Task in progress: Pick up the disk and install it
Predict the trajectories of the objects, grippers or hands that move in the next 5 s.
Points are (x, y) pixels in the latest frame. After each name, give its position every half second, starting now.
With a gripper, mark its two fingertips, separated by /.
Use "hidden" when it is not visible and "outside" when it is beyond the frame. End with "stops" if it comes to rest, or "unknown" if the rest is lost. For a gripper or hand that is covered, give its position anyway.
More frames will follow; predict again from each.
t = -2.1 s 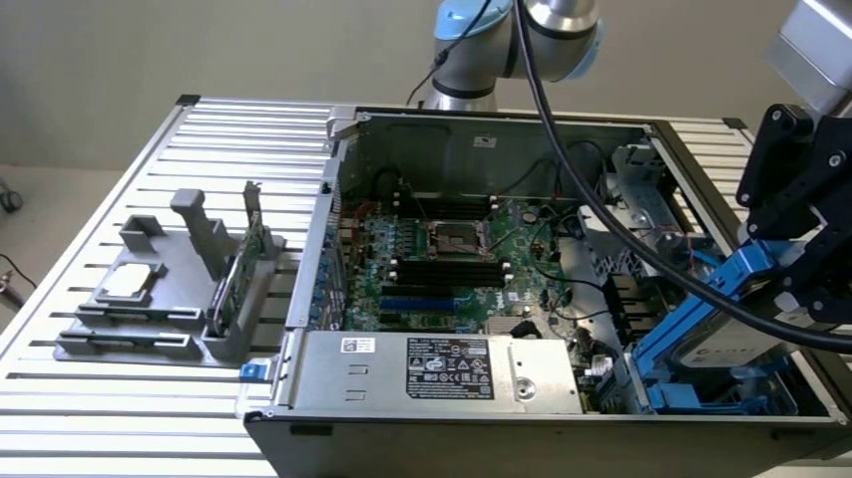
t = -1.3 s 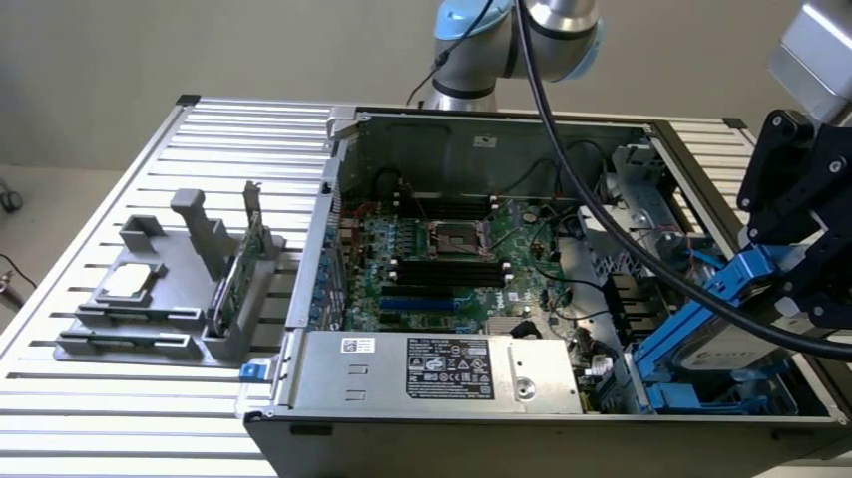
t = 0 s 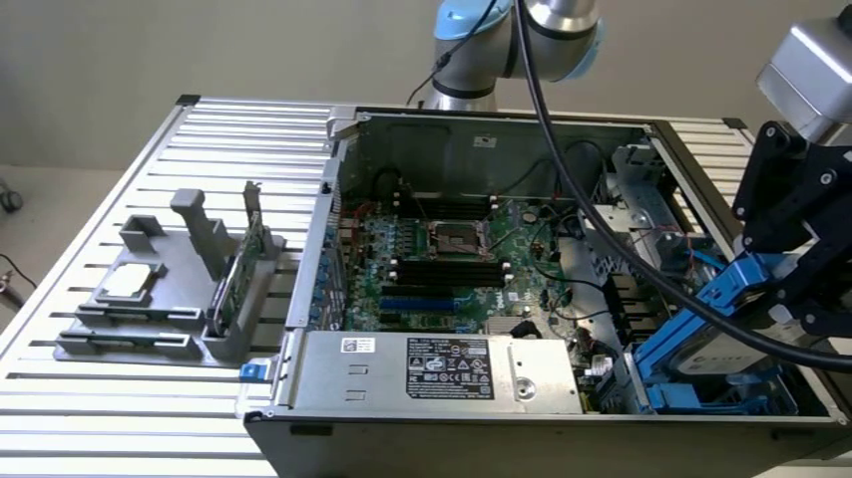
hard disk in blue caddy: (715, 333) (713, 336) (707, 341) (695, 352) (688, 360) stops
gripper: (729, 297)/(746, 328) (726, 300)/(743, 331) (723, 302)/(739, 334) (719, 301)/(738, 338) (716, 300)/(737, 343) (710, 305)/(731, 348) (705, 311)/(725, 352) (712, 331)/(717, 341) (717, 342)/(717, 343) (716, 348)/(716, 349) (713, 354)/(713, 354)

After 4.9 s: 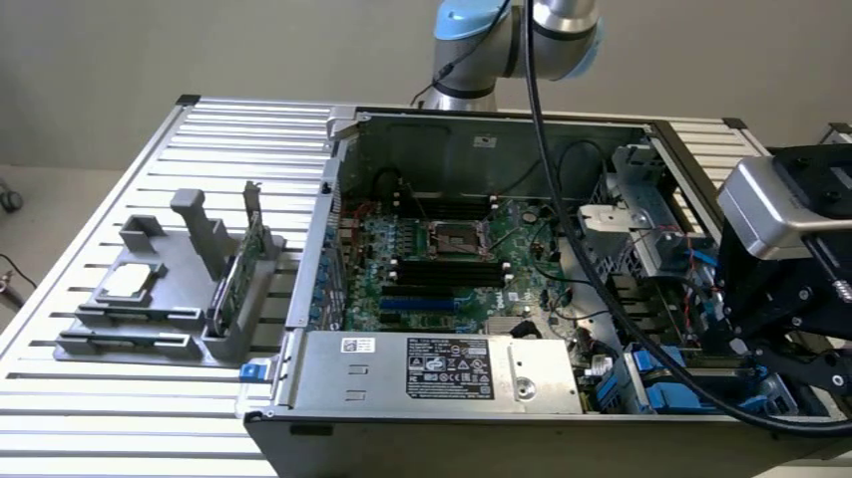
gripper: (714, 352)/(714, 353) (711, 358)/(711, 358) (709, 362)/(709, 363) (704, 364)/(704, 365) (698, 364)/(698, 365) (695, 366)/(696, 367) (704, 359)/(704, 359) (719, 345)/(719, 346) (730, 335)/(731, 336) stops

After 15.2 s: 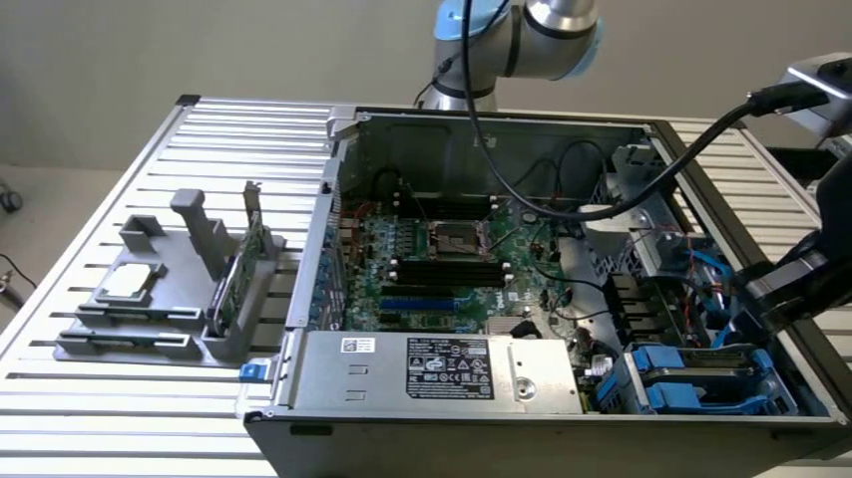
gripper: (750, 336)/(750, 336) (751, 337)/(751, 337) (752, 338)/(751, 338) (753, 339)/(752, 339) (753, 341)/(752, 341) (754, 342)/(753, 342) (754, 343)/(753, 343) (754, 344)/(753, 344) (754, 346)/(753, 345) (754, 347)/(752, 346) (764, 352)/(741, 344)

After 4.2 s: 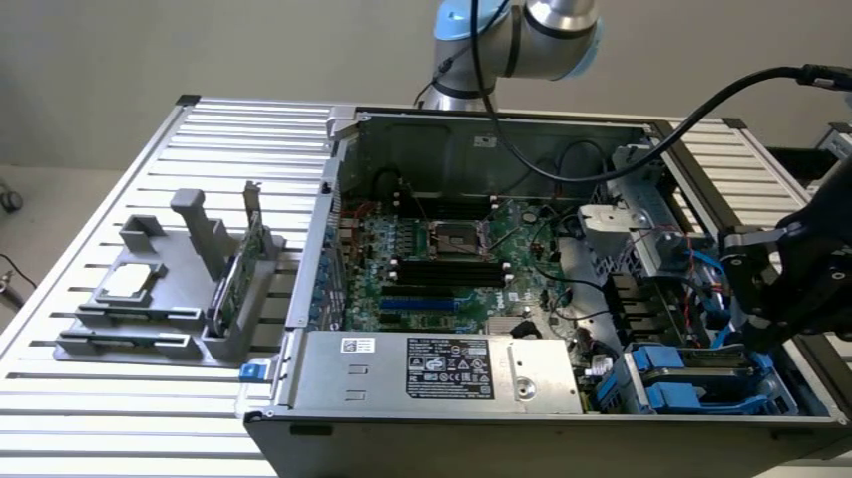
gripper: (754, 346)/(753, 346) (756, 348)/(750, 346) (764, 353)/(741, 344) (765, 355)/(740, 344) (769, 360)/(735, 342) (764, 366)/(731, 347) (757, 374)/(726, 352) (755, 375)/(725, 353) (758, 372)/(729, 350) (762, 370)/(734, 347) (764, 369)/(736, 346)

